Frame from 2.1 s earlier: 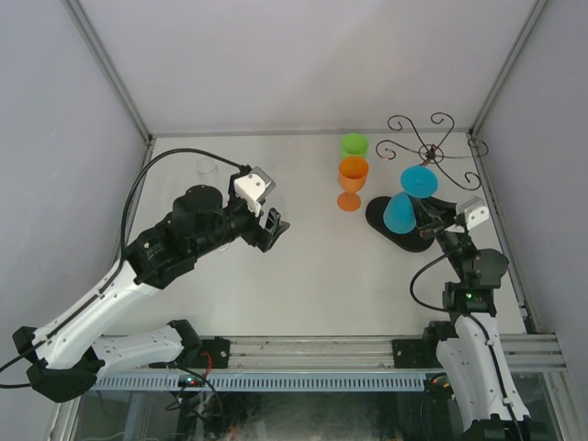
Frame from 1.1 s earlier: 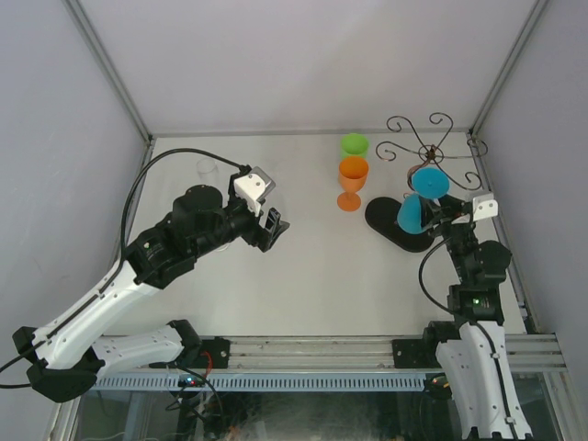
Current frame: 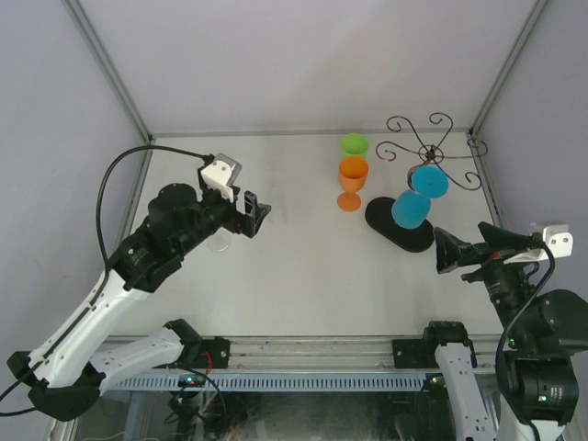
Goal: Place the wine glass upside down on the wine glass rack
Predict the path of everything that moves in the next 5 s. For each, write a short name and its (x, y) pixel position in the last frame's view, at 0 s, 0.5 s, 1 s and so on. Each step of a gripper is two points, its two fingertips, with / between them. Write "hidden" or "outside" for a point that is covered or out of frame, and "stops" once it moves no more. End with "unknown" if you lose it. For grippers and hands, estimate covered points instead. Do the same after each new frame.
robot's left gripper: (241, 190)/(269, 206) (235, 188)/(264, 201) (231, 186)/(261, 198) (226, 187)/(256, 197) (214, 182)/(245, 190) stops
robot's right gripper: (438, 225)/(480, 220) (438, 215)/(484, 206) (409, 197)/(448, 181) (320, 223)/(356, 196) (310, 232)/(343, 212) (311, 211)/(347, 208) (327, 190)/(360, 197) (336, 180)/(367, 190) (340, 174)/(370, 185) (342, 168)/(370, 178) (343, 176)/(369, 182)

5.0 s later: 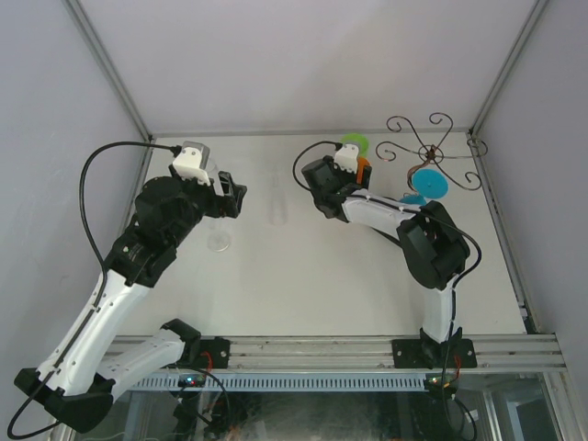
orange wine glass: (353, 182) (346, 181) (324, 193) (330, 197) (336, 200) (343, 204) (349, 208) (356, 212) (363, 215) (369, 219) (376, 223)
robot's left gripper: (214, 181)/(244, 187) (209, 180)/(240, 185) (207, 181)/(237, 185) (188, 196)/(220, 197) (225, 201)/(251, 204) (260, 198)/(281, 200) (272, 198)/(285, 198) (279, 195)/(279, 195) (270, 201)/(270, 201) (226, 196)/(226, 196) (252, 214)/(252, 214)
robot's right gripper: (343, 176)/(368, 182) (338, 178)/(361, 182) (313, 190)/(339, 191) (296, 206)/(324, 201) (316, 190)/(345, 186) (316, 190)/(344, 184) (315, 188)/(342, 181) (310, 189)/(340, 181) (307, 210)/(341, 194) (331, 235)/(362, 212) (314, 241)/(335, 221)

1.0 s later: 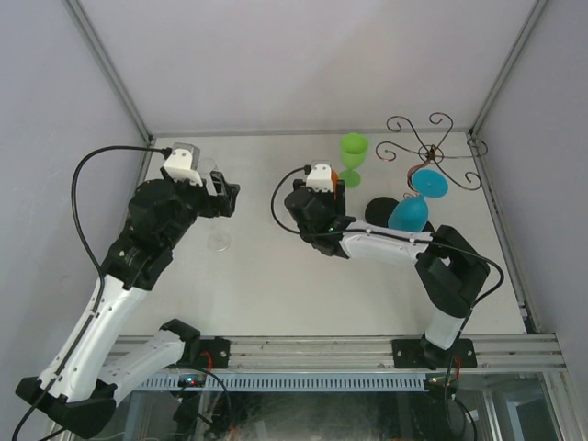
orange wine glass: (323, 193) (330, 197) (337, 200) (343, 204) (350, 208) (356, 212) (363, 216) (369, 219) (376, 223) (382, 227) (389, 231)
robot's left gripper: (206, 181)/(237, 185) (188, 196)/(219, 198) (229, 202)/(254, 205) (261, 198)/(282, 199) (273, 198)/(285, 198) (279, 195)/(279, 195) (269, 201)/(269, 201) (224, 195)/(224, 195) (254, 215)/(254, 215) (283, 232)/(283, 232) (290, 235)/(290, 235)
robot's right gripper: (312, 192)/(338, 192) (297, 206)/(324, 201) (316, 190)/(346, 186) (316, 190)/(344, 184) (315, 188)/(342, 181) (310, 190)/(340, 181) (307, 211)/(341, 195) (332, 235)/(362, 212) (313, 242)/(334, 222) (306, 261)/(316, 247) (299, 257)/(305, 248)

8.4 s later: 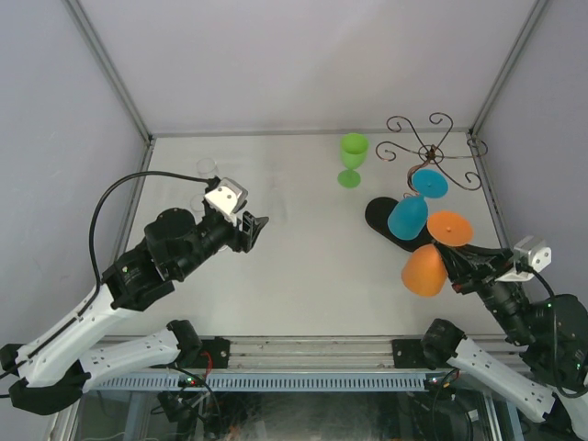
orange wine glass: (434, 256) (428, 251) (423, 246) (418, 240) (413, 235) (408, 230) (402, 225) (397, 219) (392, 214) (387, 209) (382, 203)
robot's left gripper: (247, 202)/(267, 217) (249, 203)/(268, 218) (250, 204)/(269, 219) (252, 205)/(270, 220) (253, 205)/(271, 220) (250, 203)/(269, 217) (235, 199)/(256, 211) (221, 204)/(243, 213) stops
robot's right gripper: (436, 237)/(438, 236) (461, 213)/(463, 213) (497, 193)/(499, 194) (502, 197)/(503, 197) (509, 191)/(511, 192) (497, 167)/(499, 166) (406, 185)/(408, 183) (317, 223)/(318, 221) (316, 220)/(317, 219) (345, 200)/(347, 199) (375, 188)/(376, 188)

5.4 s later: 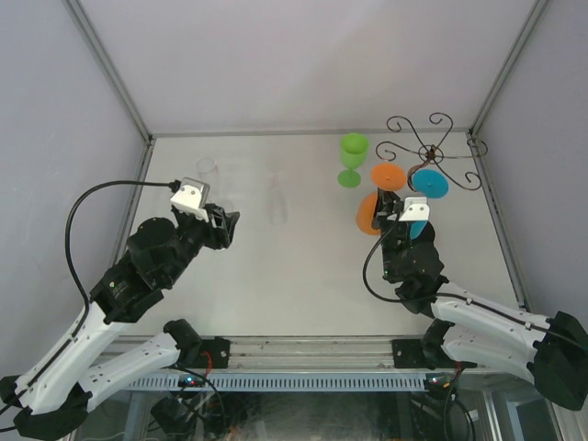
orange wine glass: (378, 199) (370, 199) (362, 199) (354, 198) (346, 198) (338, 197) (330, 197) (322, 196) (314, 196) (306, 196) (298, 195)
robot's left gripper: (217, 205)/(239, 212) (217, 205)/(239, 212) (218, 205)/(239, 212) (218, 205)/(239, 212) (218, 205)/(239, 212) (218, 205)/(239, 212) (218, 205)/(239, 212) (218, 205)/(239, 212) (220, 208)/(241, 216) (238, 211)/(264, 228) (246, 208)/(264, 223)
robot's right gripper: (383, 184)/(385, 184) (384, 178)/(386, 178) (389, 169)/(391, 169) (393, 163)/(395, 163) (394, 158)/(395, 159) (388, 158)/(389, 158) (377, 162)/(379, 162) (369, 172)/(370, 172) (352, 185)/(353, 185) (323, 212)/(324, 211) (307, 219)/(307, 218)

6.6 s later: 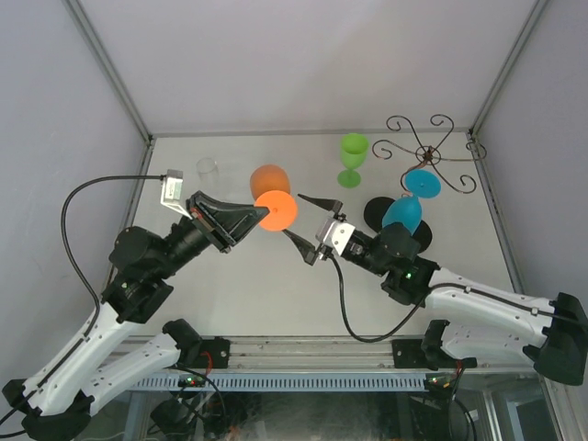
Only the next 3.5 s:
orange wine glass: (272, 194) (272, 200) (273, 206) (272, 208) (276, 217) (290, 239) (301, 262) (303, 272)
robot's left gripper: (268, 208)/(268, 208) (271, 210)/(271, 210) (271, 209)/(271, 209) (271, 208)/(271, 208) (263, 207)/(273, 210) (228, 198)/(255, 215) (275, 216)/(299, 244) (289, 220)/(309, 247)
robot's right gripper: (281, 227)/(296, 196) (309, 235)/(330, 196) (292, 227)/(297, 205) (285, 214)/(285, 211) (287, 212)/(287, 211) (323, 212)/(324, 211) (337, 228)/(337, 227) (334, 236)/(334, 235)

